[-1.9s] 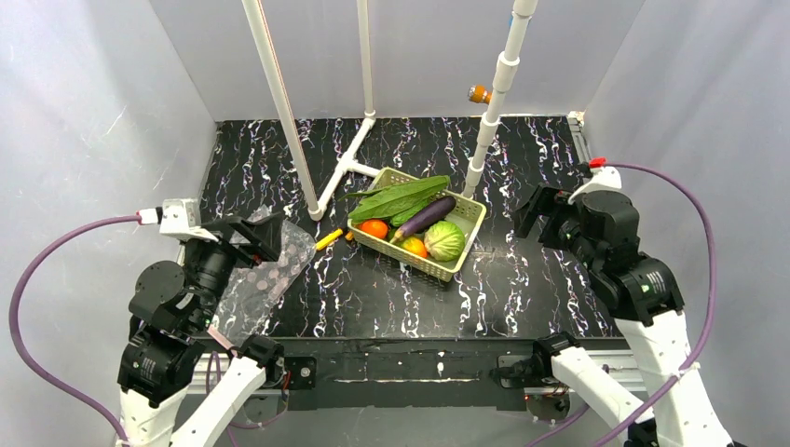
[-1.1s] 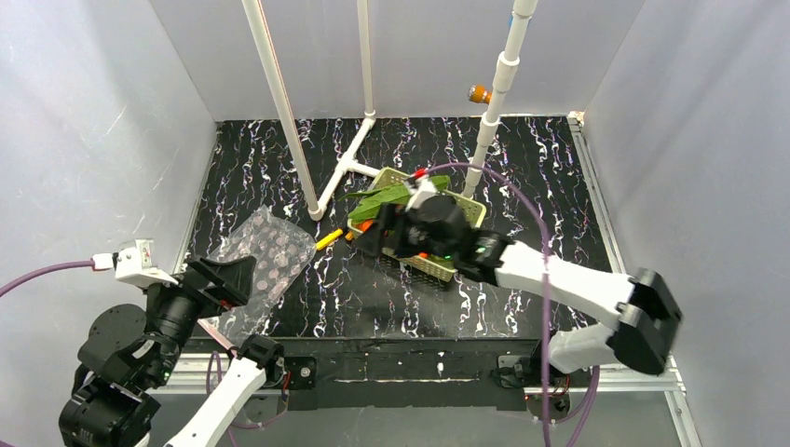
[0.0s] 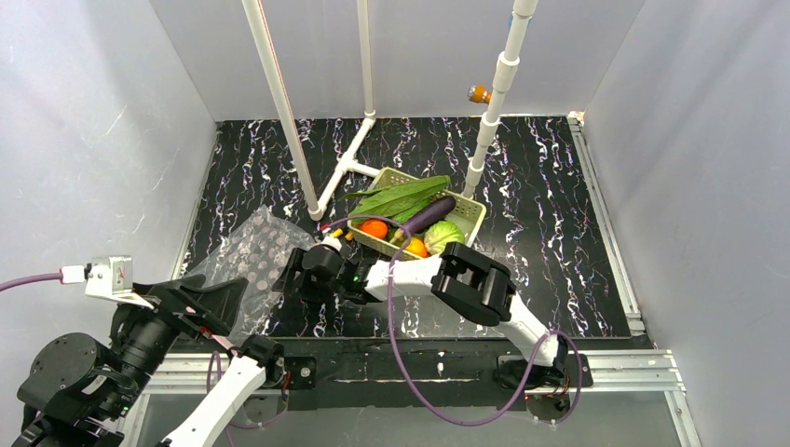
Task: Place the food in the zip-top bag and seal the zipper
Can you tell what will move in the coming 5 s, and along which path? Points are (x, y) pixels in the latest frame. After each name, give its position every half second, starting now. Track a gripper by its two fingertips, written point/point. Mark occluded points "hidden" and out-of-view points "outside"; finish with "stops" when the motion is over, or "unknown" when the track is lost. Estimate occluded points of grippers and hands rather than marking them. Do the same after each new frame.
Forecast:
clear zip-top bag: (257, 274) (249, 273) (253, 274) (320, 242) (352, 238) (352, 227) (352, 230) (341, 271) (317, 268) (304, 275) (312, 263)
robot's left gripper: (204, 272)/(244, 277) (200, 273)/(242, 277) (206, 268)/(250, 272) (264, 272)/(301, 283) (329, 278)/(353, 303) (357, 274)/(377, 306) (366, 278)/(366, 278) (317, 280)/(317, 280) (293, 252)/(293, 252) (342, 257)/(342, 257) (339, 259)/(339, 259)
robot's right gripper: (274, 285)/(299, 294) (271, 281)/(283, 286) (285, 284)/(285, 284) (340, 230)/(340, 230) (374, 220)/(374, 220) (371, 206)/(371, 206) (375, 209)/(375, 209) (376, 226)/(398, 223) (356, 228)/(379, 222) (317, 231)/(342, 230) (377, 227)/(402, 223)

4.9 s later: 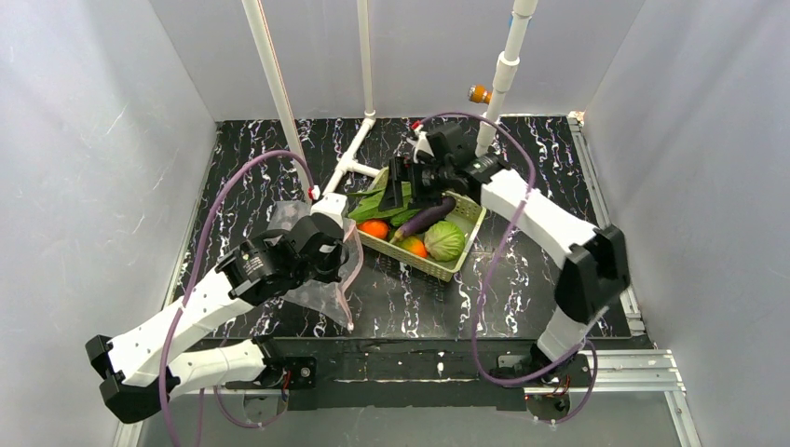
clear zip-top bag: (311, 263) (313, 264) (314, 264) (310, 268) (303, 278) (303, 283) (298, 282) (290, 283) (280, 285) (275, 285) (282, 283)
robot's left gripper: (339, 261)/(339, 261) (347, 259)/(347, 259) (346, 258)/(346, 258) (326, 259)/(343, 264) (317, 251)/(317, 251) (311, 263)/(323, 265) (316, 266)/(316, 266) (303, 269)/(303, 269) (303, 269)/(303, 269) (298, 269)/(298, 269) (306, 267)/(306, 267)
robot's right gripper: (378, 208)/(405, 208) (357, 261)/(380, 253) (356, 261)/(356, 261) (343, 260)/(343, 260) (338, 253)/(338, 253) (344, 264)/(344, 264) (340, 264)/(340, 264) (341, 269)/(345, 266) (359, 245)/(379, 230) (406, 217)/(433, 200) (418, 197)/(448, 205)

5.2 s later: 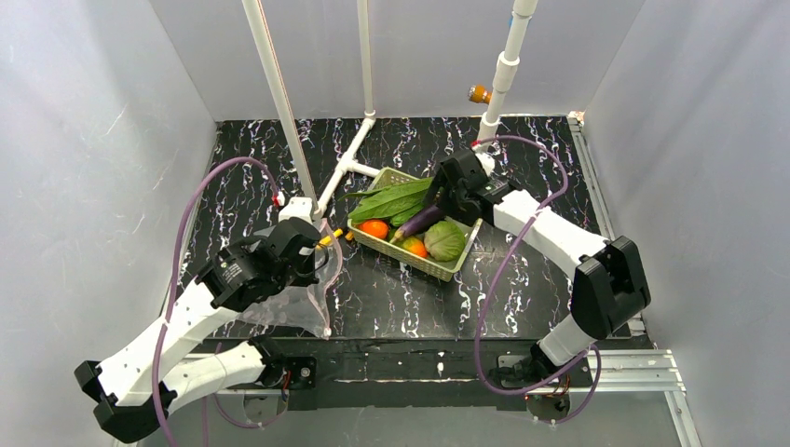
clear zip-top bag: (285, 282) (290, 280) (296, 278) (300, 272) (305, 269) (305, 269) (306, 266) (310, 263) (314, 262) (321, 261) (326, 267)
purple eggplant: (425, 219) (423, 219) (422, 219) (421, 220) (421, 220) (421, 220) (421, 220) (410, 208) (388, 189) (347, 203) (341, 226)
robot's left gripper: (312, 266)/(312, 266) (317, 264)/(317, 264) (321, 264)/(321, 264) (324, 258)/(324, 258) (324, 253)/(324, 253) (324, 253)/(324, 253) (324, 251)/(324, 251) (323, 248)/(323, 248) (329, 245)/(329, 245) (330, 244)/(330, 244) (324, 239)/(324, 239)
robot's right gripper: (426, 201)/(454, 216) (427, 200)/(449, 218) (430, 201)/(443, 214) (436, 186)/(438, 187) (436, 186)/(457, 199) (432, 201)/(448, 215) (430, 201)/(443, 213) (433, 174)/(448, 184) (380, 164)/(396, 157) (331, 174)/(346, 163) (326, 212)/(341, 196)

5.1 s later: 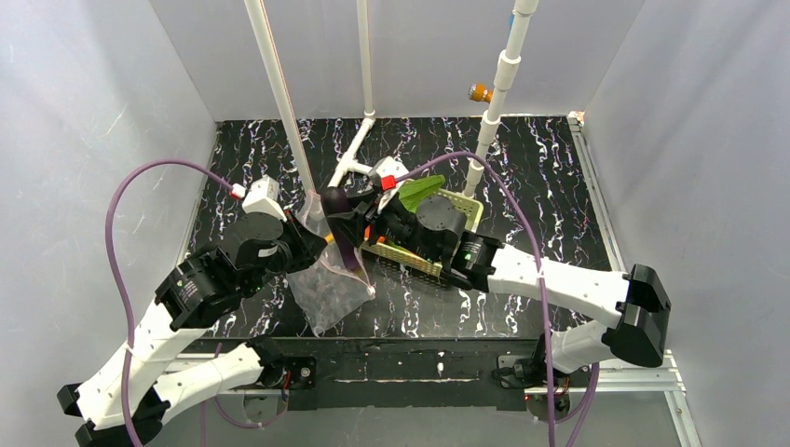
clear zip-top bag: (327, 269) (330, 270) (330, 269) (331, 263) (331, 265) (330, 262) (321, 243) (296, 233) (294, 283) (313, 266) (319, 261)
purple eggplant: (342, 231) (350, 243) (350, 252) (338, 264) (326, 290) (328, 287) (339, 271) (298, 261) (294, 311) (316, 287) (320, 273)
robot's left gripper: (324, 239)/(324, 239) (330, 238)/(330, 238) (334, 237)/(334, 237) (334, 237)/(334, 237) (332, 239)/(332, 239) (328, 236)/(328, 236) (315, 248)/(315, 248) (314, 232)/(314, 232) (305, 255)/(305, 255) (308, 249)/(308, 249) (313, 253)/(313, 253)
robot's right gripper: (329, 216)/(344, 200) (334, 226)/(349, 212) (334, 229)/(351, 217) (327, 224)/(353, 207) (348, 231)/(376, 215) (348, 264)/(349, 263) (335, 245)/(335, 245) (320, 235)/(320, 235) (316, 265)/(318, 263) (347, 243)/(370, 218) (398, 206)/(428, 206)

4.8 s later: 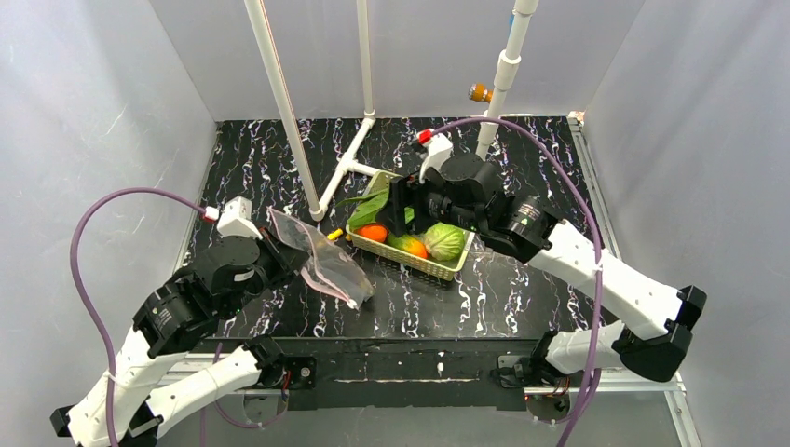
green leafy vegetable: (391, 202) (391, 202) (391, 202) (390, 202) (389, 202) (395, 192) (413, 191) (424, 219) (430, 233) stops
robot's left gripper: (307, 252)/(307, 252) (313, 253)/(313, 253) (315, 255)/(315, 255) (320, 255)/(320, 255) (320, 255)/(320, 255) (319, 255)/(319, 255) (321, 253)/(321, 253) (321, 253)/(321, 253) (324, 253)/(324, 253) stops
robot's right gripper: (375, 216)/(405, 202) (399, 202)/(429, 210) (411, 181)/(435, 202) (406, 175)/(429, 196) (405, 175)/(426, 195) (408, 179)/(418, 188) (412, 151)/(424, 151) (413, 185)/(423, 174) (401, 229)/(420, 205) (412, 239)/(436, 216) (415, 237)/(435, 221)

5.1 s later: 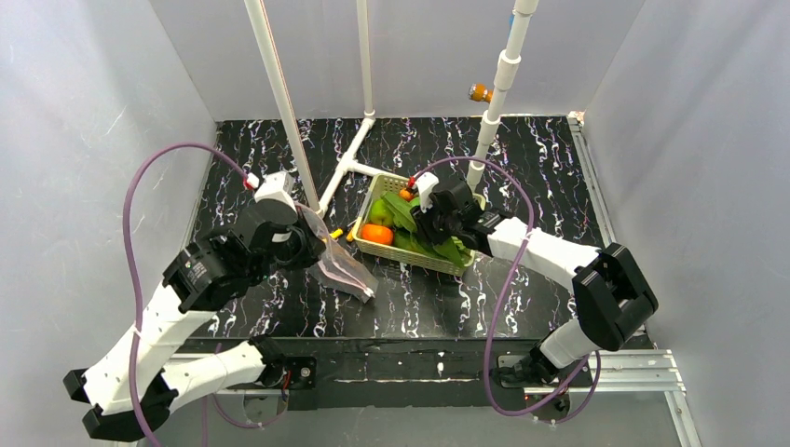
green leafy vegetable: (428, 231) (428, 217) (423, 240) (411, 270) (395, 279) (389, 279) (376, 268) (363, 254) (359, 247) (356, 247) (342, 232)
robot's right gripper: (419, 234)/(427, 227) (422, 220)/(426, 217) (416, 230)/(420, 226) (402, 274)/(404, 270) (378, 287)/(382, 285) (378, 287)/(384, 285) (360, 267)/(366, 265) (343, 245)/(348, 245) (331, 243)/(350, 238) (336, 254)/(356, 243) (327, 223)/(330, 222)

